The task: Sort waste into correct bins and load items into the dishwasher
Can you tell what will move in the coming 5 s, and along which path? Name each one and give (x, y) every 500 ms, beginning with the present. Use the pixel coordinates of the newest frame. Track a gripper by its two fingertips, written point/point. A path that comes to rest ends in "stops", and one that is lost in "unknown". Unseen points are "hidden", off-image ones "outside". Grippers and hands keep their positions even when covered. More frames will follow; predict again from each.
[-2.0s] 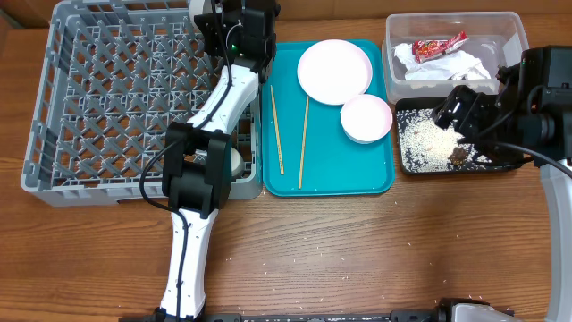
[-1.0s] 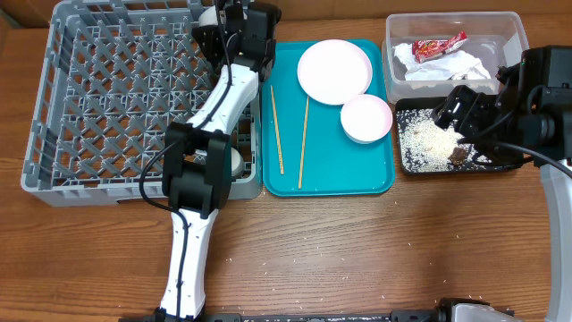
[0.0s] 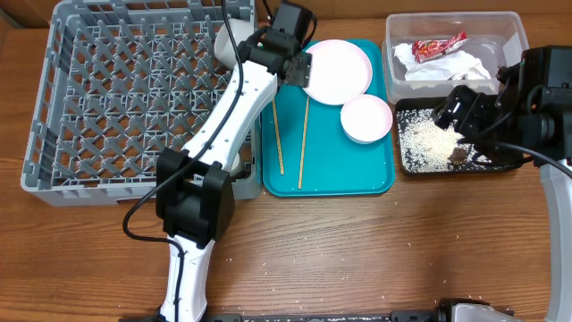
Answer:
pink bowl: (366, 118) (366, 118) (365, 120) (330, 97) (223, 65) (196, 72) (196, 67) (200, 73) (202, 77) (205, 77) (211, 82)
robot's left gripper: (265, 66)/(298, 70) (333, 109)/(359, 108) (336, 125)/(346, 124) (313, 112)/(313, 112) (190, 66)/(190, 66) (182, 76)/(182, 76) (181, 72)/(181, 72) (186, 77)/(186, 77) (189, 79)/(189, 79) (198, 78)/(198, 78) (198, 80)/(198, 80)

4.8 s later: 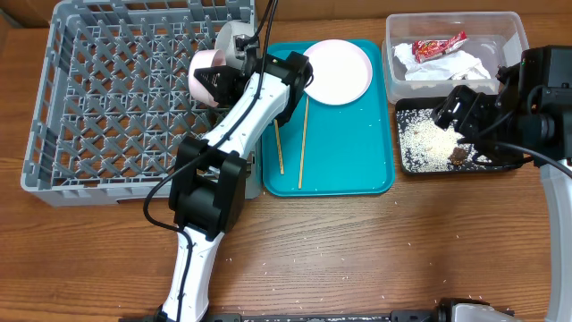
pink bowl: (207, 78) (217, 89) (225, 101) (233, 107) stops
pink plate: (334, 72) (334, 72) (334, 72) (334, 72) (334, 72) (334, 72) (335, 78) (336, 85) (332, 81) (320, 58) (309, 36)
wooden chopstick: (304, 142) (304, 142) (304, 142) (304, 142) (304, 142) (304, 142) (307, 148) (312, 156) (315, 160) stops
robot's left gripper: (197, 75)/(197, 75) (201, 82)/(202, 82) (215, 88)/(233, 96) (254, 75)/(287, 86) (306, 85)/(329, 79) (301, 97)/(321, 91) (307, 102)/(323, 96) (307, 117)/(318, 114) (294, 106)/(305, 102) (299, 97)/(299, 97) (254, 15)/(254, 15)

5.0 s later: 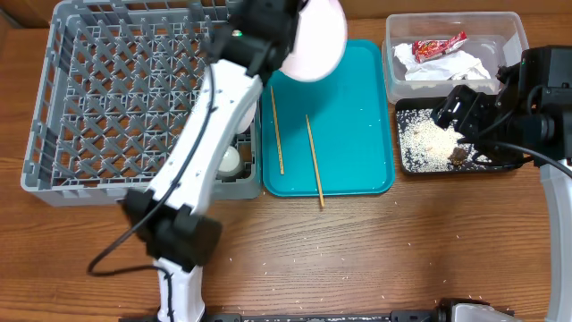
pink plate: (309, 36) (255, 35) (200, 34) (170, 36) (175, 45) (181, 53) stops
wooden chopstick: (315, 160) (315, 160) (315, 160) (315, 160) (315, 160) (315, 160) (315, 160) (315, 160) (296, 149) (250, 122) (204, 94)
robot's left gripper: (254, 15)/(254, 15) outside (137, 19)/(137, 19) (144, 26)/(144, 26) (137, 37)/(166, 39) (248, 53)/(294, 63) (309, 157)/(348, 156) (314, 168)/(333, 167) (322, 170)/(322, 170) (267, 92)/(267, 92) (194, 97)/(195, 97)

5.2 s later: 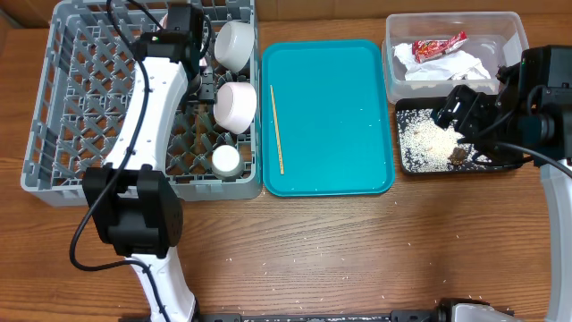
wooden chopstick: (277, 130) (277, 130) (277, 130) (277, 130) (277, 130) (283, 130) (294, 131) (258, 60) (197, 89) (199, 105) (203, 108)
robot's left gripper: (175, 99)/(204, 97) (245, 85)/(278, 85) (278, 136)/(302, 132) (276, 145)/(298, 140) (275, 148)/(295, 143) (287, 148)/(300, 145) (298, 153)/(298, 153) (233, 89)/(234, 89) (197, 115)/(198, 115) (199, 129)/(199, 129) (196, 130)/(201, 130)

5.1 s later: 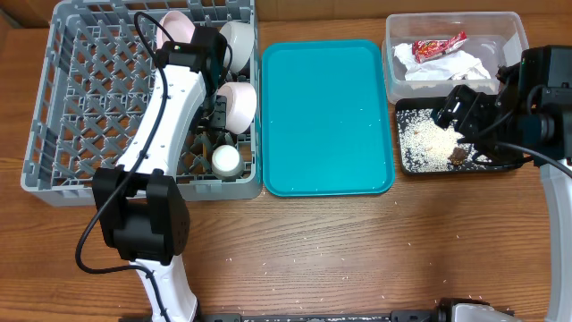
robot's left gripper: (187, 129)/(209, 131) (191, 103)/(220, 102) (153, 80)/(188, 77) (131, 99)/(198, 97) (158, 105)/(218, 102) (182, 103)/(234, 100) (196, 110)/(244, 109) (202, 117)/(248, 116) (197, 91)/(244, 90) (124, 117)/(180, 110) (147, 175)/(196, 172)
robot's right gripper: (433, 114)/(475, 140) (433, 114)/(475, 140) (433, 114)/(475, 140) (437, 114)/(480, 140) (451, 186)/(499, 201) (436, 166)/(487, 161) (430, 175)/(477, 174) (425, 179)/(471, 179) stops

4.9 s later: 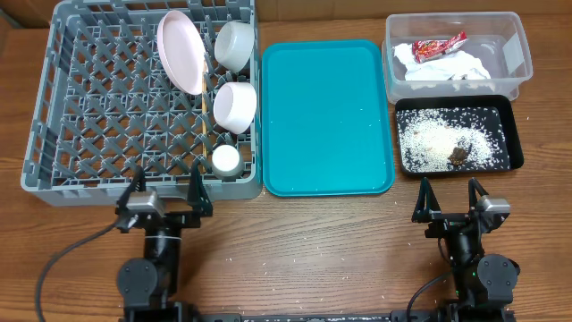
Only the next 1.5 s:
robot's left gripper: (144, 170)/(194, 166) (158, 192)/(204, 188) stops

